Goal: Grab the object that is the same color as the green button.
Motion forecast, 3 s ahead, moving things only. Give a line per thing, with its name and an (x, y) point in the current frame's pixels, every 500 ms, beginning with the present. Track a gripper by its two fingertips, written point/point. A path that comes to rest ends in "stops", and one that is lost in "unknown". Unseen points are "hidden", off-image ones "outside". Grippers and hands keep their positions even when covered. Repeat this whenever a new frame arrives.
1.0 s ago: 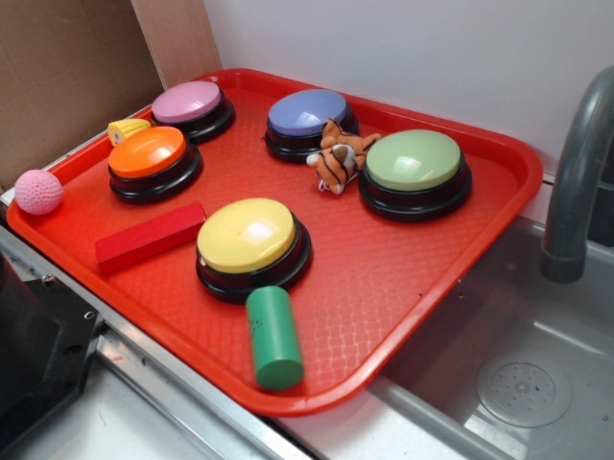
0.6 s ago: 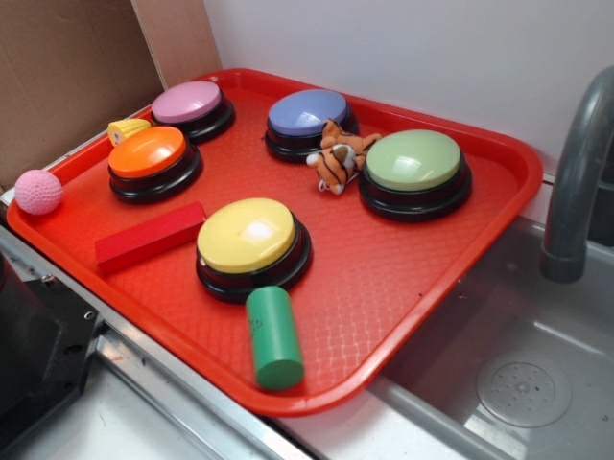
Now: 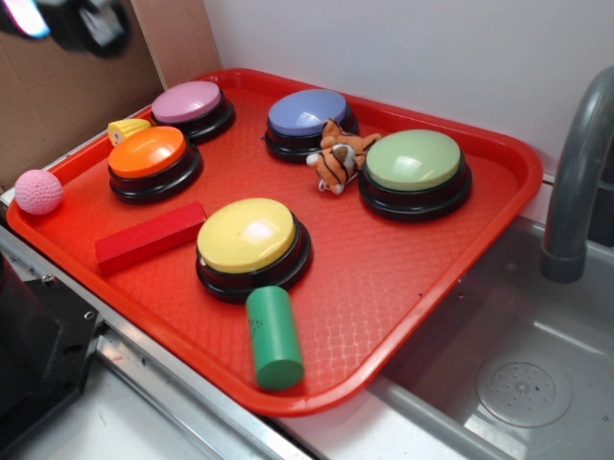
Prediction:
green cylinder: (274, 338) (274, 338) (274, 338) (274, 338) (272, 340) (265, 291) (233, 159)
robot's right gripper: (60, 41)/(119, 51) (129, 167)/(217, 175) (197, 270)/(289, 273) (243, 336)/(334, 339) (258, 345)/(327, 341) (255, 313)/(321, 315) (232, 167)/(291, 175)

